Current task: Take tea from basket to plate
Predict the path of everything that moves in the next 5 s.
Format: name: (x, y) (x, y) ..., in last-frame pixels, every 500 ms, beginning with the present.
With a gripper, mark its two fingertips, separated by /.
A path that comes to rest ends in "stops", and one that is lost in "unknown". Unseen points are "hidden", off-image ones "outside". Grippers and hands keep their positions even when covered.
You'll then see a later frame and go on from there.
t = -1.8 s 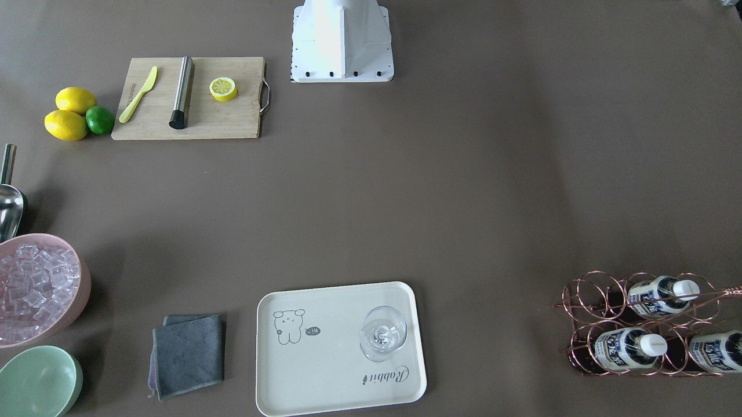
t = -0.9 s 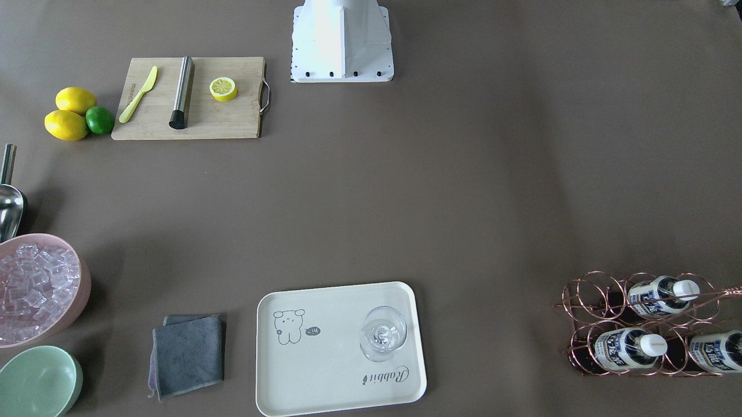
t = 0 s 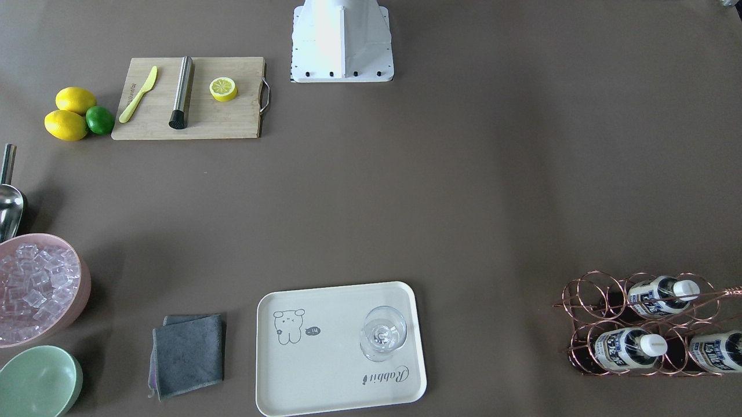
copper wire basket: (659, 324) (659, 324) (659, 324) (659, 324) (659, 324) (659, 324) (659, 324) (661, 321) (673, 306) (659, 273) (630, 230)
tea bottle with white cap: (620, 350) (620, 350) (620, 350) (620, 350) (620, 350) (620, 350) (620, 350) (624, 347) (641, 337) (630, 307) (602, 263)
tea bottle with white cap: (652, 298) (652, 298) (652, 298) (652, 298) (652, 298) (652, 298) (652, 298) (656, 294) (674, 280) (661, 247) (628, 202)
tea bottle with white cap: (714, 352) (714, 352) (714, 352) (714, 352) (714, 352) (714, 352) (714, 352) (717, 349) (731, 334) (722, 298) (698, 247)

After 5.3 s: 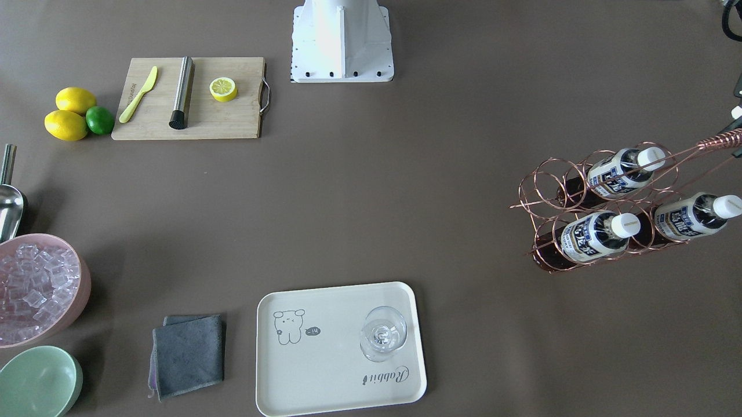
copper wire basket: (614, 207) (575, 197) (536, 186) (496, 176) (455, 166) (414, 157) (393, 149) (375, 142) (364, 138) (355, 136) (349, 134)
tea bottle with white cap: (587, 240) (552, 229) (517, 219) (475, 207) (426, 193) (378, 179) (353, 171) (333, 163) (321, 158) (311, 154) (305, 151)
tea bottle with white cap: (611, 177) (571, 167) (532, 156) (492, 148) (452, 141) (412, 134) (392, 128) (374, 121) (363, 117) (354, 114) (348, 112)
tea bottle with white cap: (685, 220) (643, 203) (600, 186) (556, 177) (511, 174) (465, 172) (442, 167) (421, 162) (408, 159) (398, 155) (391, 153)
robot's left gripper: (736, 157)/(722, 143) (670, 141)/(658, 128) (584, 108)/(574, 97) (525, 90)/(517, 78) (464, 90)/(458, 79) (417, 86)/(414, 76) (392, 83)/(389, 74) (363, 80)/(362, 71) (350, 79)/(350, 69) (345, 83)/(345, 74) (346, 84)/(346, 75)
robot's right gripper: outside outside outside outside outside outside outside outside (5, 183)/outside (130, 191)/(90, 175) (240, 175)/(198, 157)

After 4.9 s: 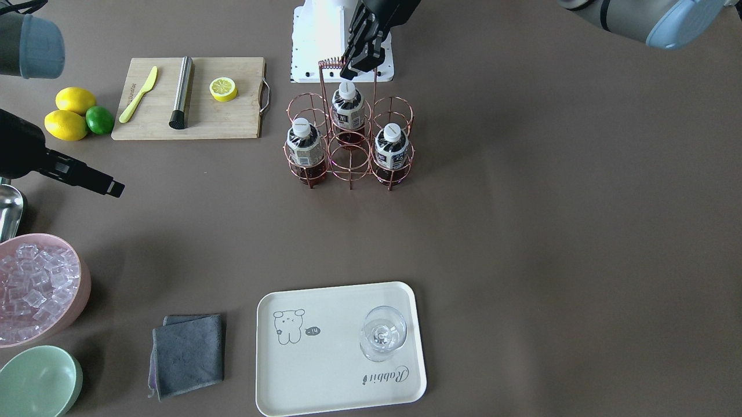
copper wire basket: (349, 134) (349, 134) (349, 134) (350, 134) (350, 135) (350, 136) (350, 138) (351, 137) (357, 134) (370, 129) (384, 125)
tea bottle with white cap: (305, 151) (305, 151) (305, 151) (306, 151) (305, 152) (302, 151) (299, 151) (298, 171) (297, 215) (294, 263) (291, 312)
tea bottle with white cap: (348, 112) (348, 112) (348, 112) (348, 112) (347, 113) (345, 115) (342, 118) (344, 117) (355, 111) (370, 106) (385, 101)
tea bottle with white cap: (391, 153) (391, 153) (391, 153) (392, 152) (392, 152) (392, 151) (393, 150) (393, 151) (402, 151) (421, 151) (441, 150)
robot's left gripper: (346, 84)/(346, 75) (346, 83)/(346, 74) (347, 84)/(347, 75) (349, 86)/(348, 77) (352, 87)/(352, 78) (351, 85)/(351, 76) (351, 85)/(351, 76) (351, 85)/(351, 76) (350, 83)/(349, 73) (355, 63)/(354, 53) (414, 54)/(410, 44)
robot's right gripper: (211, 182)/(171, 163) (296, 157)/(253, 141) (315, 145)/(274, 132) (315, 141)/(286, 132) (315, 134)/(294, 129) (310, 130)/(294, 126) (294, 129)/(277, 123) (289, 142)/(272, 135) (271, 219)/(253, 209) (248, 297)/(231, 286) (274, 317)/(255, 309)

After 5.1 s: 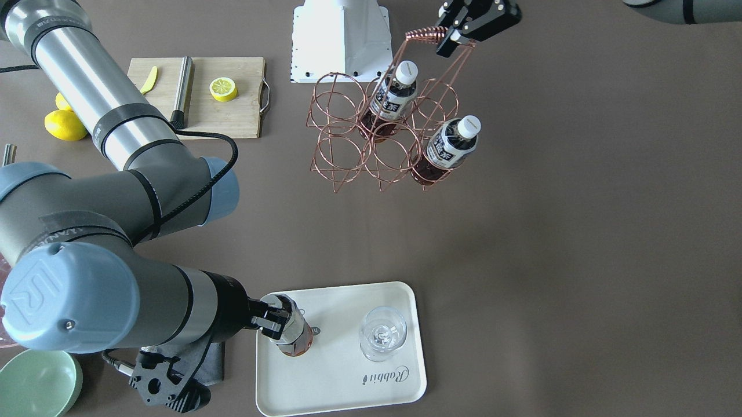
copper wire basket: (387, 124) (477, 193) (566, 262) (617, 295) (637, 302) (657, 308) (667, 315) (670, 323) (668, 328) (663, 327) (659, 327)
tea bottle with white cap: (290, 326) (296, 325) (302, 325) stops
tea bottle with white cap: (390, 100) (477, 165) (564, 230) (615, 263) (638, 272) (661, 280) (671, 288) (673, 296) (671, 299) (664, 294) (657, 288)
tea bottle with white cap: (446, 149) (543, 215) (639, 280) (690, 315) (706, 326) (722, 337) (730, 345) (732, 352) (730, 353) (725, 344) (719, 335)
robot's left gripper: (449, 64)/(443, 53) (575, 140)/(564, 128) (690, 215)/(676, 200) outside outside outside outside outside outside outside outside
robot's right gripper: (283, 316)/(264, 309) (295, 316)/(276, 309) (312, 313)/(273, 303) (325, 270)/(271, 261) (240, 238)/(186, 238) (113, 194)/(60, 200) outside outside outside outside outside

